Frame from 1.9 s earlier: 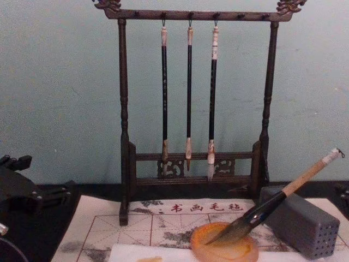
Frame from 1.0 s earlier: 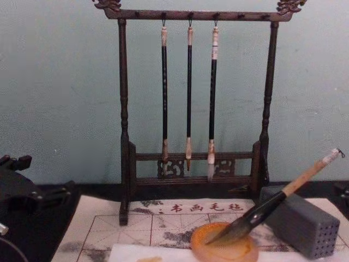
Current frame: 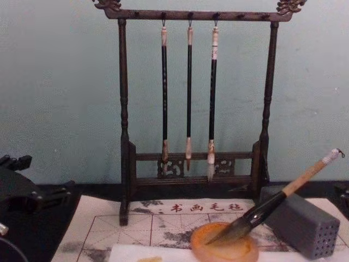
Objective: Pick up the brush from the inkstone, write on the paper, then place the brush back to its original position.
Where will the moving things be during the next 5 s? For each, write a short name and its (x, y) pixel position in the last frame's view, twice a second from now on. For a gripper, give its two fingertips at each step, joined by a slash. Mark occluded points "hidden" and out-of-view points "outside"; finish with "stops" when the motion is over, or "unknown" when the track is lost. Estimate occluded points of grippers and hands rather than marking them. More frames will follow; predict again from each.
robot's right gripper: (339, 186)/outside (339, 186)/outside (339, 186)/outside (338, 187)/outside (328, 182)/outside (318, 166)/outside (302, 156)/(330, 185) (296, 152)/(321, 184) (292, 150)/(316, 183) (291, 151)/(315, 184) (294, 154)/(312, 179)

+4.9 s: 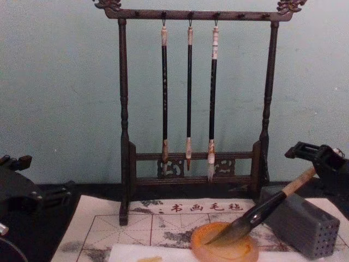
large calligraphy brush with wooden handle: (272, 201) (272, 199) (271, 198) (270, 192) (270, 183) (282, 178) (289, 172) (292, 163) (292, 157) (294, 165) (297, 189)
robot's right gripper: (293, 153)/(313, 181) (298, 161)/(308, 173) (302, 164)/(306, 170) (301, 162)/(306, 169) (299, 146)/(304, 152) (308, 140)/(314, 146) (316, 134)/(322, 139) (317, 119)/(323, 124) (309, 108)/(315, 111) (314, 106)/(320, 107) (312, 130)/(318, 129)

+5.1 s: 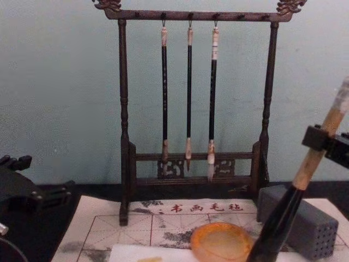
large calligraphy brush with wooden handle: (296, 192) (282, 199) (272, 205) (267, 209) (261, 214) (255, 221) (258, 230) (265, 239) (271, 236) (273, 204) (272, 163)
robot's right gripper: (310, 132)/(315, 131) (285, 147)/(291, 144) (276, 158)/(282, 153) (270, 163)/(277, 157) (263, 167)/(270, 161) (257, 172)/(264, 167) (259, 182)/(265, 176) (265, 193)/(271, 185) (271, 192)/(277, 184) (279, 155)/(285, 150) (287, 105)/(293, 104)

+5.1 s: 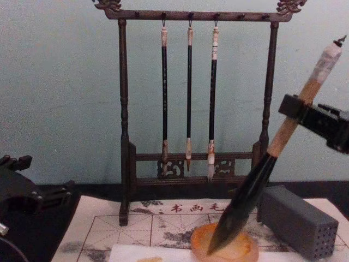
large calligraphy brush with wooden handle: (272, 154) (275, 154) (275, 166) (275, 177) (272, 184) (272, 189) (272, 193) (272, 194) (273, 198) (274, 199) (275, 200)
robot's right gripper: (288, 99)/(295, 99) (296, 103)/(302, 107) (300, 126)/(306, 131) (305, 140)/(310, 146) (303, 150)/(308, 157) (303, 156)/(308, 163) (303, 161)/(308, 167) (303, 160)/(309, 167) (297, 153)/(313, 173) (292, 146)/(319, 180) (292, 146)/(319, 180)

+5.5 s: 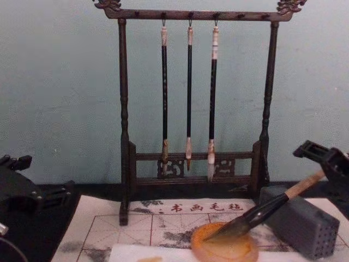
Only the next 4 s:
robot's right gripper: (301, 151)/(328, 186) (318, 157)/outside (309, 170)/(348, 181) (293, 200)/(335, 190) (285, 226)/(326, 205) stops

